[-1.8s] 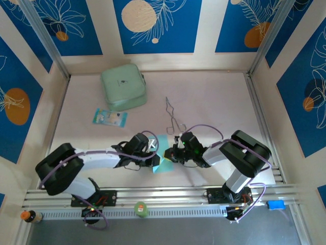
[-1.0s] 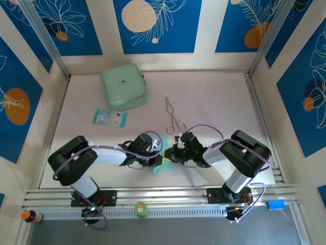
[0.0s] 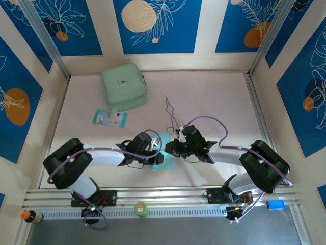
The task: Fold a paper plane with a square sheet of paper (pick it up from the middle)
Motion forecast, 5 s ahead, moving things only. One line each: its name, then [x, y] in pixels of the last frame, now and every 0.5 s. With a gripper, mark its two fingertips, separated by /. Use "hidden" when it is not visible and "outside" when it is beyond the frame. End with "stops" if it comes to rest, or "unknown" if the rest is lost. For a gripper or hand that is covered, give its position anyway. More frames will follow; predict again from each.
robot's left gripper: [161, 160]/[163, 160] [155, 160]/[156, 160] [156, 165]/[156, 165] [158, 166]/[158, 166] [157, 166]/[158, 166] [154, 162]/[155, 162] [153, 156]/[154, 156] [164, 153]/[165, 153] [162, 158]/[162, 158] [160, 159]/[160, 159] [159, 158]/[159, 158]
robot's right gripper: [165, 149]/[166, 150] [163, 156]/[163, 156] [162, 156]/[162, 156] [162, 155]/[162, 155] [166, 154]/[166, 154] [166, 153]/[167, 153] [161, 154]/[162, 155] [179, 150]/[181, 151] [173, 162]/[178, 165] [174, 147]/[178, 148] [172, 142]/[174, 143]

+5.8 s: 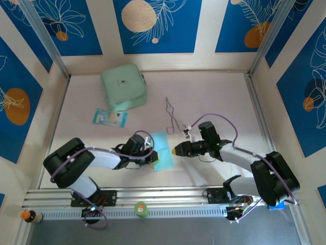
light blue folded paper: [161, 151] [160, 150] [160, 150] [159, 150] [155, 149] [156, 150] [156, 150] [155, 150] [154, 150] [153, 148] [153, 143]
robot's right gripper: [173, 152]/[176, 152] [171, 163]/[176, 165] [170, 162]/[175, 164] [163, 154]/[168, 156] [163, 151]/[169, 154] [162, 150]/[169, 153] [163, 150]/[168, 153] [161, 148]/[164, 150] [159, 144]/[162, 146] [158, 144]/[159, 145] [156, 144]/[157, 145]

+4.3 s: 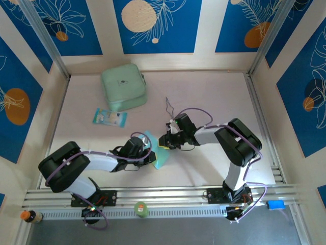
light blue folded paper: [153, 150] [153, 145] [153, 140] [153, 137] [154, 146] stops
robot's left gripper: [156, 158]/[156, 158] [156, 158]/[156, 158] [153, 155]/[154, 155] [129, 147]/[134, 146] [102, 150]/[109, 145] [107, 150]/[114, 145] [124, 148]/[128, 144] [132, 152]/[136, 148] [140, 156]/[145, 152] [144, 154]/[148, 151] [147, 152]/[149, 151]
robot's right gripper: [158, 145]/[160, 145] [156, 144]/[158, 145] [158, 143]/[158, 143] [159, 132]/[159, 132] [153, 139]/[153, 139] [143, 145]/[149, 143] [163, 153]/[163, 153] stops

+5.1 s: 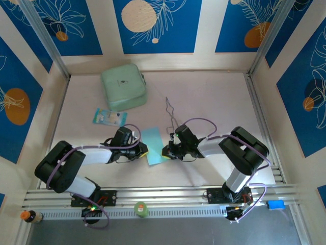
robot's left gripper: [147, 152]/[148, 151] [146, 149]/[146, 149] [145, 151]/[145, 151] [145, 151]/[145, 151] [145, 151]/[145, 151] [140, 152]/[144, 149] [132, 143]/[135, 141] [143, 138]/[143, 138] [146, 143]/[146, 143] stops
robot's right gripper: [162, 155]/[162, 155] [158, 153]/[164, 152] [149, 169]/[153, 159] [149, 165]/[152, 157] [150, 162]/[151, 160] [151, 161]/[151, 161] [145, 157]/[145, 157] [147, 160]/[147, 160] [147, 159]/[147, 159] [153, 156]/[153, 156] [155, 154]/[155, 154]

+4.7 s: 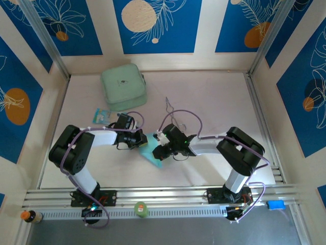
robot's left gripper: [147, 143]/[147, 143] [147, 143]/[148, 143] [148, 143]/[148, 143] [148, 142]/[148, 142] [148, 142]/[148, 142] [148, 142]/[148, 142] [148, 142]/[148, 142] [147, 136]/[148, 136] [150, 150]/[150, 150] [151, 150]/[151, 150] [150, 154]/[150, 154]

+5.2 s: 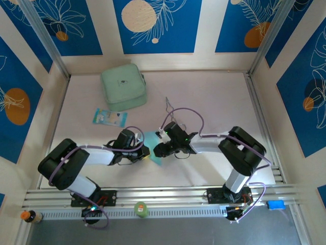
robot's right gripper: [156, 152]/[158, 151] [151, 159]/[151, 159] [151, 161]/[151, 161] [155, 164]/[155, 164] [162, 168]/[162, 167] [153, 159]/[153, 159] [157, 163]/[158, 163] [153, 159]/[153, 159] [155, 160]/[155, 160] stops

